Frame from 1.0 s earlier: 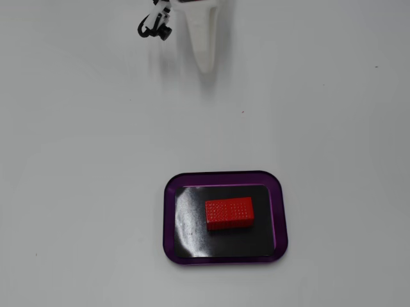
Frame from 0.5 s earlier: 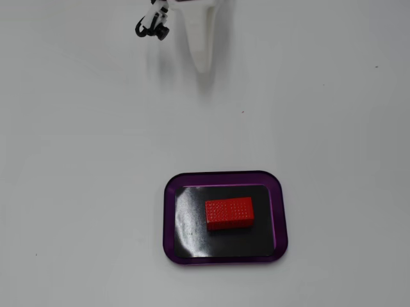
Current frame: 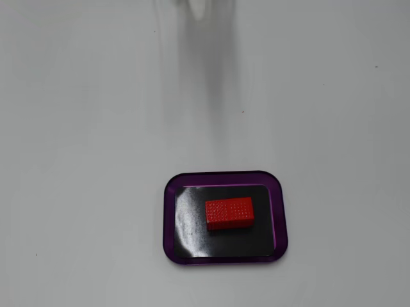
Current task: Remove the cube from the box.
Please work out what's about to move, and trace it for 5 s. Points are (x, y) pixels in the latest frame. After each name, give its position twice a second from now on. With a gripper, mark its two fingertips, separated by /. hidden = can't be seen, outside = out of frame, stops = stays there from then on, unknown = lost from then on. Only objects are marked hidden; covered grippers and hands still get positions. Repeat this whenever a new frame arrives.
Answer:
red block: (229, 214) (229, 214) (229, 214) (229, 214) (229, 214) (221, 222) (213, 227) (199, 233) (195, 234) (195, 237) (195, 243)
purple tray with black base: (225, 217) (225, 217) (225, 217) (225, 217) (225, 217) (225, 218) (225, 219) (225, 219) (225, 219) (225, 221) (223, 226)
white robot gripper: (199, 20)/(200, 17) (207, 105)/(207, 96) (227, 208)/(225, 184) (238, 239)/(234, 199) (236, 228)/(234, 199) (235, 211)/(235, 201) (229, 215)/(229, 205) (210, 235)/(221, 205) (190, 246)/(213, 213) (184, 253)/(213, 224) (187, 259)/(218, 233)

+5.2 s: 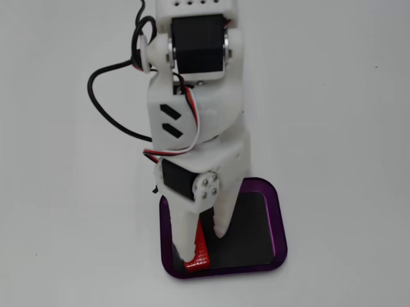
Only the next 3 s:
red block: (195, 245) (186, 250) (178, 248) (191, 235) (217, 197) (259, 118) (245, 74)
purple tray with black base: (223, 228) (218, 232) (213, 232) stops
white robot gripper: (188, 262)/(220, 237) (171, 263)/(204, 238) (154, 255)/(184, 233) (168, 245)/(190, 223) (195, 213)/(206, 187) (245, 133)/(244, 112) (231, 84)/(231, 69)

